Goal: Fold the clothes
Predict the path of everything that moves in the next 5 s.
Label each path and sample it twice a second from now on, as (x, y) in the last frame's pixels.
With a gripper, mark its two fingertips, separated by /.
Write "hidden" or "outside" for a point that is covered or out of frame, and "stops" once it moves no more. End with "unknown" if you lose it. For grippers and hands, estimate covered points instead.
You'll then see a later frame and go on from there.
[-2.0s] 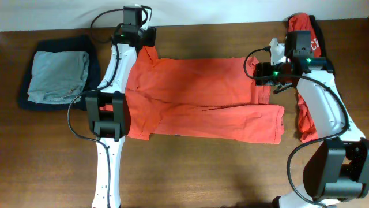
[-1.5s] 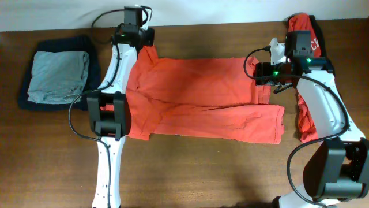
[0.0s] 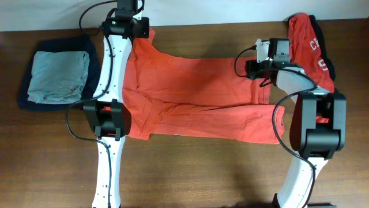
orange-red T-shirt: (186, 96) (186, 96) (186, 96) (187, 95) (188, 92) (187, 96) (186, 100) (185, 103) (187, 104) stops
robot's left gripper: (139, 26)/(139, 26) (139, 26)/(139, 26) (138, 26)/(138, 26) (138, 25)/(138, 25) (130, 18)/(130, 18) (123, 40)/(123, 40) (123, 54)/(123, 54) (138, 52)/(138, 52) (128, 56)/(128, 56) (121, 68)/(121, 68) (121, 69)/(121, 69)
robot's right gripper: (246, 67)/(260, 65) (249, 64)/(258, 63) (255, 65)/(255, 65) (257, 62)/(257, 62) (275, 56)/(275, 56) (275, 71)/(275, 71) (281, 75)/(281, 75) (281, 75)/(282, 75) (291, 81)/(291, 81) (290, 81)/(290, 81) (288, 85)/(288, 85)

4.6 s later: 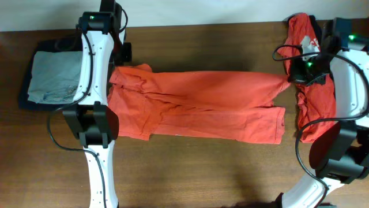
orange-red T-shirt: (187, 104) (186, 106) (183, 111) (183, 112) (183, 112) (183, 113) (183, 113) (183, 113) (201, 107) (196, 106) (181, 107)
robot's left gripper: (121, 64)/(121, 64) (121, 72)/(121, 72) (125, 86)/(125, 86) (126, 98)/(126, 98) (114, 94)/(139, 94) (101, 49)/(131, 47) (93, 46)/(124, 44) stops
robot's right gripper: (289, 80)/(289, 80) (288, 86)/(288, 86) (281, 98)/(281, 98) (279, 100)/(280, 100) (271, 102)/(284, 106) (266, 104)/(284, 110) (265, 113)/(284, 119) (272, 119)/(272, 119) (291, 101)/(291, 101) (261, 92)/(262, 92) (215, 99)/(215, 99)

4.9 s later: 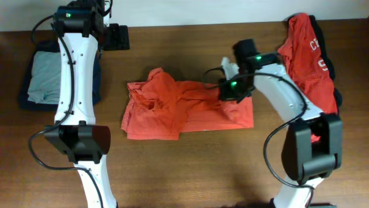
orange-red T-shirt: (182, 107) (180, 107) (181, 107) (182, 107) (181, 107) (180, 107) (178, 106) (155, 97) (167, 97) (178, 96) (190, 101)
robot's left gripper: (93, 45)/(124, 43) (93, 45)/(124, 43) (94, 45)/(125, 42) (107, 60)/(135, 58) (119, 87)/(143, 86) (126, 100)/(145, 100) (136, 102)/(136, 102) (113, 82)/(113, 82) (143, 75)/(144, 75) (172, 71)/(173, 71) (197, 81)/(198, 82)
robot's right gripper: (220, 98)/(221, 98) (205, 102)/(208, 101) (180, 107)/(196, 104) (213, 79)/(232, 79) (224, 79)/(244, 79) (225, 79)/(245, 79) (226, 79)/(245, 79) (237, 76)/(257, 78) (238, 78)/(258, 80) (241, 78)/(261, 80) (245, 77)/(266, 79)

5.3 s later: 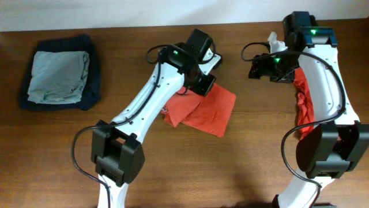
robot's left gripper: (205, 86)/(208, 88) (220, 87)/(234, 98) (151, 38)/(173, 39) (129, 41)/(152, 40) (126, 42)/(150, 40) (126, 42)/(150, 40) (126, 42)/(150, 40) (125, 43)/(150, 41) (124, 42)/(149, 41) stops
robot's right gripper: (250, 76)/(270, 79) (260, 74)/(280, 80) (243, 80)/(261, 86) (199, 87)/(218, 98) (197, 91)/(214, 104) (195, 97)/(208, 100) (196, 100)/(207, 100) (207, 110)/(207, 110) (208, 122)/(216, 121) (196, 118)/(209, 117) (204, 89)/(219, 90)

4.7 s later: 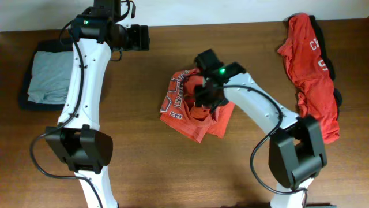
orange-red T-shirt: (199, 102) (199, 102) (199, 102) (205, 99) (209, 96) (209, 96) (209, 96) (209, 102) stops
robot's left gripper: (124, 42)/(149, 40) (123, 40)/(148, 38) (123, 40)/(148, 38) (123, 39)/(148, 38) (123, 38)/(148, 37) (109, 38)/(134, 36) (106, 39)/(132, 36) (106, 40)/(132, 37) (106, 40)/(132, 38) (116, 44)/(140, 44) (180, 61)/(202, 72)
robot's right gripper: (197, 102)/(211, 101) (205, 89)/(218, 89) (214, 90)/(215, 89) (242, 74)/(243, 74) (227, 86)/(246, 91) (203, 114)/(220, 116) (216, 116)/(216, 116) (220, 129)/(220, 129) (206, 122)/(227, 129) (220, 98)/(246, 110) (300, 78)/(318, 100)

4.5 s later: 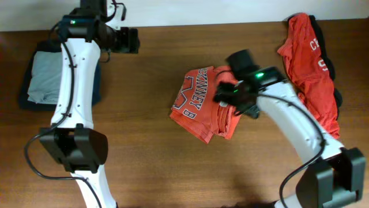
orange-red T-shirt: (209, 102) (209, 102) (209, 102) (209, 102) (209, 102) (208, 102) (199, 92) (171, 61) (127, 37) (95, 26) (81, 34)
robot's left gripper: (116, 44)/(140, 44) (180, 61)/(202, 72) (216, 99)/(235, 114) (221, 98)/(241, 111) (228, 105)/(247, 118) (228, 110)/(239, 118) (221, 96)/(222, 97) (175, 51)/(177, 53) (119, 20)/(121, 22) (75, 21)/(76, 24) (44, 30)/(46, 33)
robot's right gripper: (220, 98)/(246, 110) (300, 78)/(318, 100) (311, 84)/(330, 106) (310, 85)/(330, 106) (310, 86)/(329, 107) (310, 86)/(329, 107) (310, 86)/(329, 107) (310, 86)/(329, 107) (303, 85)/(323, 106) (291, 85)/(312, 104) (291, 85)/(312, 104)

